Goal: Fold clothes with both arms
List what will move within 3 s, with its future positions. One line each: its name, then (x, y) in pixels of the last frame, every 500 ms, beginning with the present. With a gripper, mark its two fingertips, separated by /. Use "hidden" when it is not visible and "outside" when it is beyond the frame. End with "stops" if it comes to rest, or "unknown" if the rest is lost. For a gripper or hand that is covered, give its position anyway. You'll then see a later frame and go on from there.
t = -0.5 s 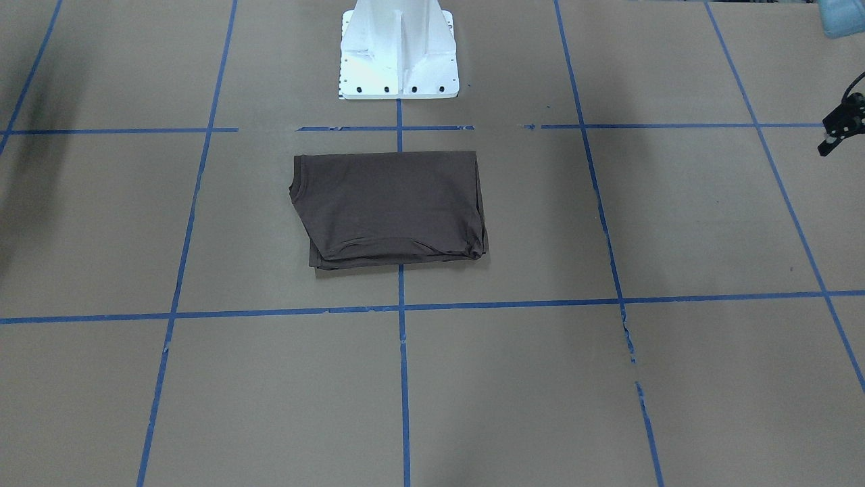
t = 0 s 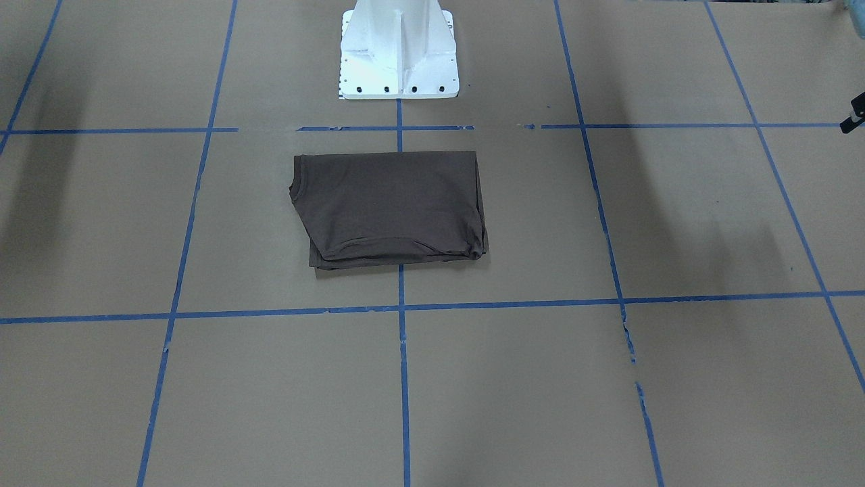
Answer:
robot's left gripper: outside/(843, 131) outside/(853, 128) outside/(857, 126) outside outside stops

